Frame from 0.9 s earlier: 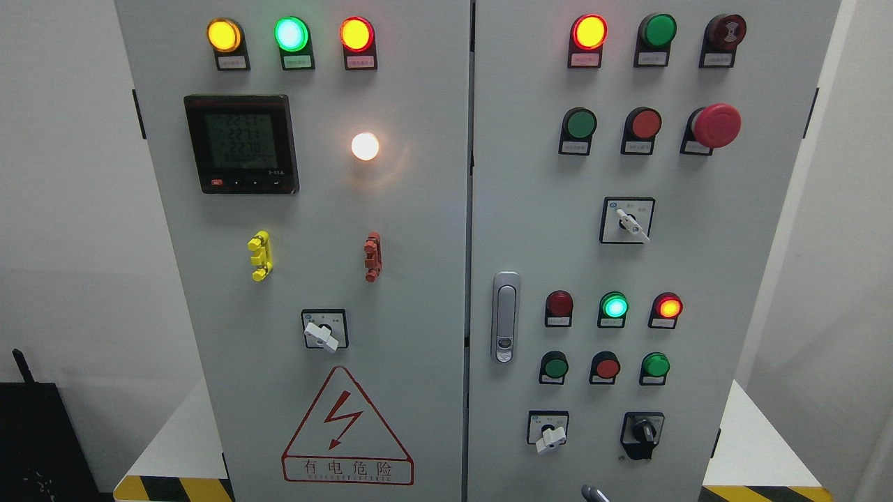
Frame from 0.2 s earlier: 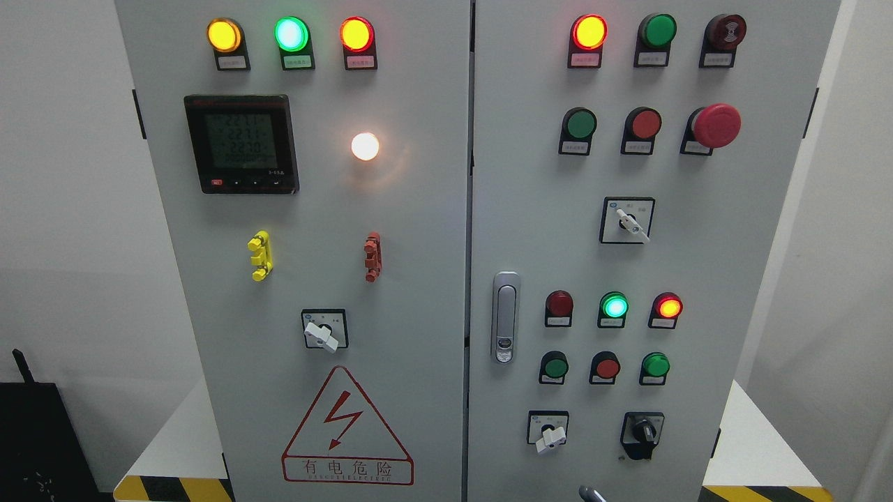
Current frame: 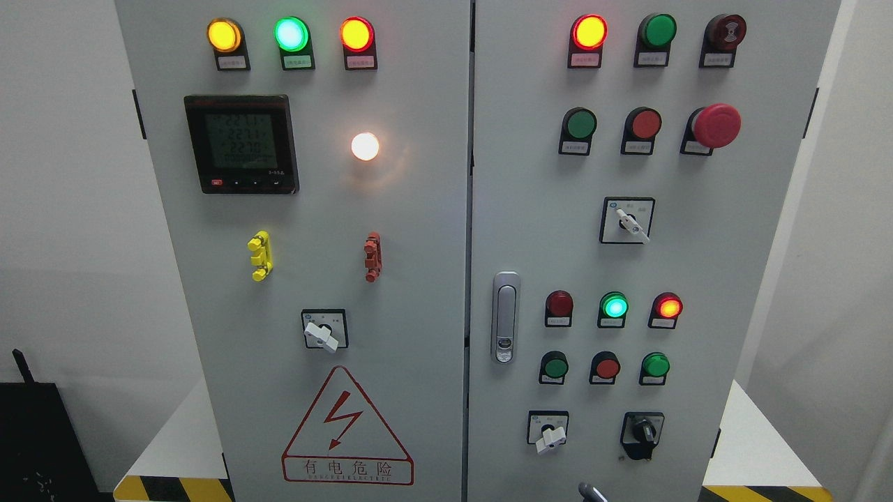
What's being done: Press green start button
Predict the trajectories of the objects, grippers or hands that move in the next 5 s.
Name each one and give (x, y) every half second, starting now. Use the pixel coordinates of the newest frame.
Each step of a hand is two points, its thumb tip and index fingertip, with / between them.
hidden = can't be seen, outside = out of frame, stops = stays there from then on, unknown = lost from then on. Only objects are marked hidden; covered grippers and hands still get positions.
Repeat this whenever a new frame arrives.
silver robot hand: (565, 501)/(582, 485) (561, 501)/(580, 460) (555, 501)/(585, 443) (549, 499)/(575, 425) (547, 486)/(570, 408) (546, 465)/(568, 393) (544, 446)/(565, 379) (540, 442)/(557, 371) stops

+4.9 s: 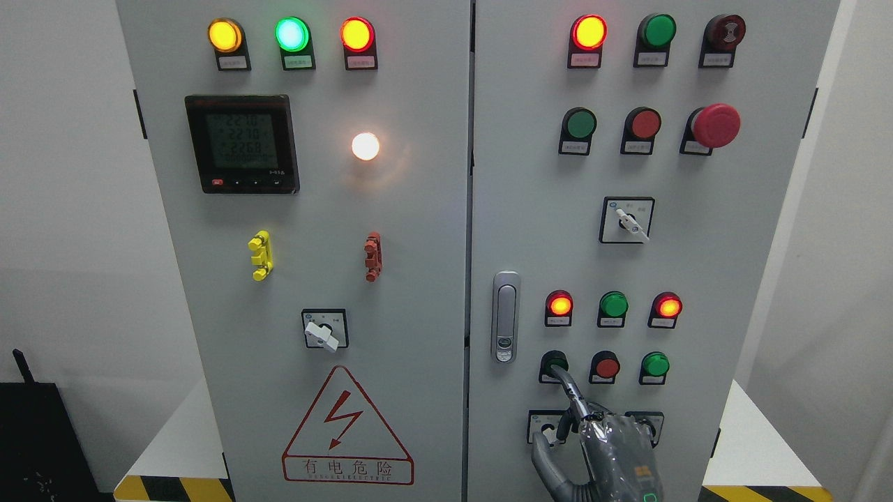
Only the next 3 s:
silver robot hand: (537, 438)/(554, 367) (544, 441)/(558, 374) (564, 448)/(581, 384) (583, 459)/(601, 395) (593, 479)/(612, 414) (597, 501)/(603, 430) (597, 501)/(596, 430)

